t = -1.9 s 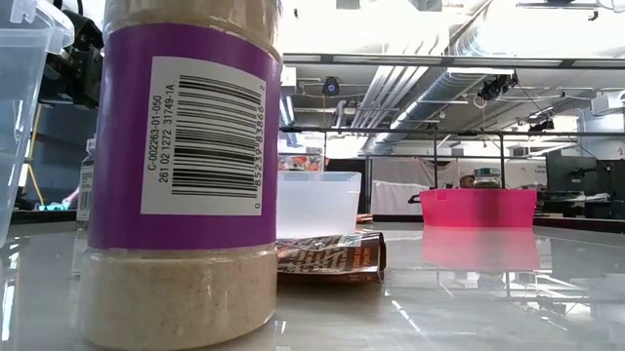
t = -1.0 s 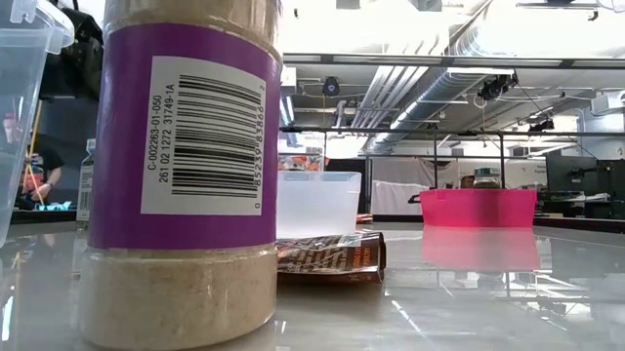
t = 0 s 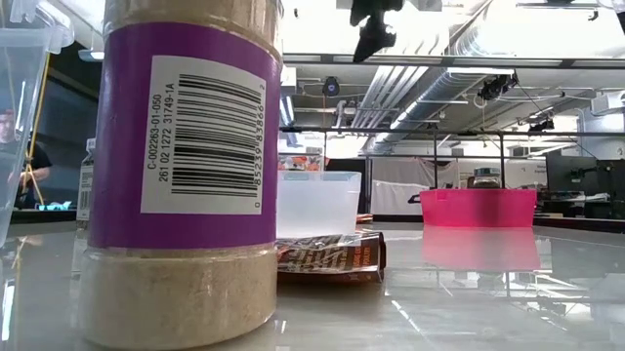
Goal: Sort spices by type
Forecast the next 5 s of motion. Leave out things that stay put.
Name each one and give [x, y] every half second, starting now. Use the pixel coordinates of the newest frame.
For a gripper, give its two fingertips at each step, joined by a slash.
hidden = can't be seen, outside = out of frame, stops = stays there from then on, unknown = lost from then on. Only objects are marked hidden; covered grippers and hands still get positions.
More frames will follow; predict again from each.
green-labelled glass spice jar: hidden hidden hidden hidden hidden [299, 176] [315, 143] [337, 116] [371, 105] [414, 120] [423, 137]
robot's left gripper: [269, 56]/[270, 55] [284, 133]/[291, 131] [291, 151]/[299, 147] [293, 167]/[301, 164] [294, 174]/[299, 172] [290, 169]/[294, 168] [318, 107]/[322, 104] [330, 96]/[331, 93] [363, 70]/[368, 65] [409, 103]/[418, 96] [419, 124]/[428, 119]
robot's right gripper: [353, 27]/[357, 62] outside/[375, 33] outside/[383, 8] outside/[383, 12] outside/[385, 13] outside/[385, 13] outside/[385, 13] outside/[384, 18] [384, 7]/[398, 24] outside/[426, 4] outside/[427, 5]

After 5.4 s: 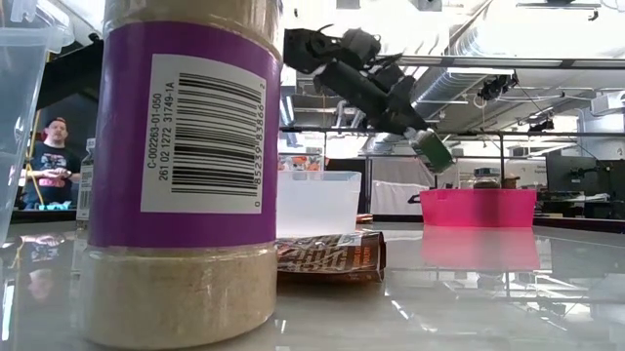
green-labelled glass spice jar: [431, 151] [423, 133] [415, 115] [407, 97] [403, 128] [399, 160] [396, 181] [394, 188] stops
robot's left gripper: [415, 123]/[424, 118] [395, 83]/[401, 78] [387, 71]/[389, 66] [396, 66]/[398, 65] [387, 73]/[391, 71] [384, 115]/[387, 110] [394, 150]/[396, 146] [396, 150]/[399, 146] [387, 131]/[390, 125] [332, 54]/[335, 36] outside
robot's right gripper: outside/[427, 2] outside/[433, 7] [419, 15]/[431, 27] [416, 17]/[439, 37] [405, 38]/[433, 67] [410, 32]/[437, 61] [412, 33]/[440, 63] [413, 34]/[440, 63] [410, 30]/[437, 61] [386, 58]/[415, 87] [383, 114]/[407, 127]

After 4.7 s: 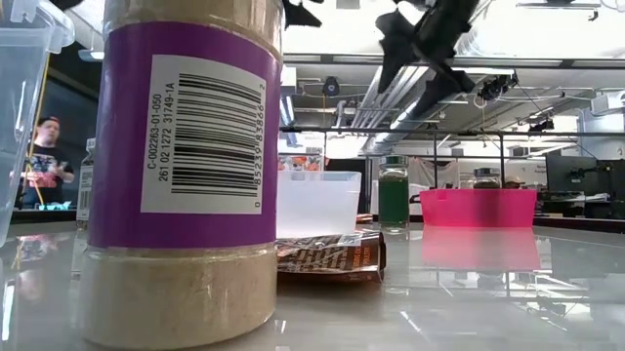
green-labelled glass spice jar: [394, 192] [394, 192] [393, 192] [393, 189] [398, 168] [403, 147] [413, 133] [446, 148] [448, 171] [450, 175] [451, 176]
robot's left gripper: [321, 18]/outside outside outside outside outside outside outside stops
robot's right gripper: [381, 98]/[413, 120] [392, 119]/[401, 131] [392, 157]/[395, 163] [391, 158]/[392, 163] [397, 183]/[390, 184] [395, 183]/[391, 184] [405, 95]/[410, 99] [451, 137]/[465, 137] [439, 159]/[455, 159] [441, 166]/[460, 165] [442, 166]/[461, 165]

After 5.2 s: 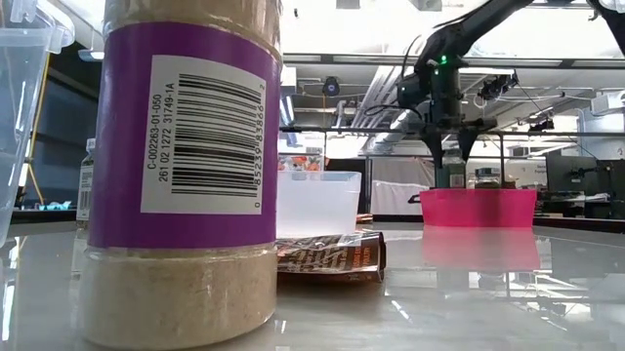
green-labelled glass spice jar: [451, 176] [452, 189] [452, 193] stops
robot's left gripper: outside outside outside outside outside outside outside [158, 77]/[182, 65] [145, 124]/[167, 117] [150, 128]/[169, 122] [140, 129]/[165, 120]
robot's right gripper: [442, 169]/[463, 168] [441, 179]/[463, 178] [441, 179]/[463, 178] [443, 177]/[466, 176] [444, 156]/[466, 157] [419, 142]/[439, 149] [348, 17]/[354, 39] outside/[366, 21] outside outside outside

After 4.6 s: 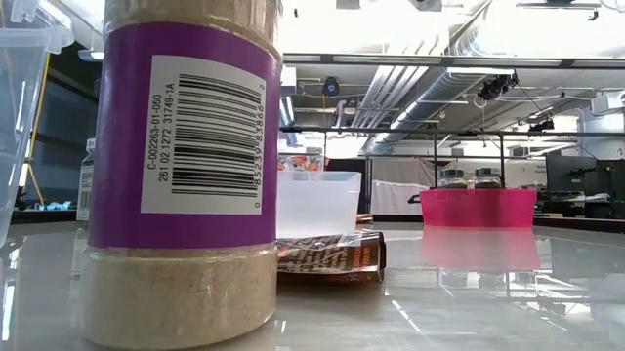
robot's left gripper: [150, 128]/[170, 121] [139, 128]/[164, 118] [136, 138]/[163, 131] [139, 146]/[164, 139] [136, 156]/[159, 152] [139, 161]/[154, 159] [192, 77]/[205, 66] outside outside outside [254, 17]/outside

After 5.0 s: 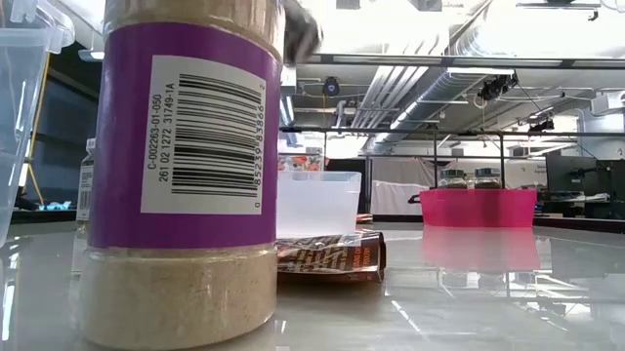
spice bottle with tan and white label: [285, 20] [305, 137] [326, 93] [348, 49] [377, 31] [368, 101] [278, 161] [264, 179] stops
robot's left gripper: [254, 17]/outside [296, 113]/[301, 102] [293, 9]/outside outside outside [343, 75]/[328, 53] [289, 126]/[260, 115] [288, 133]/[244, 117] [283, 43]/[263, 11] outside outside
robot's right gripper: outside outside outside outside outside outside outside outside outside outside [233, 20]/[245, 53]

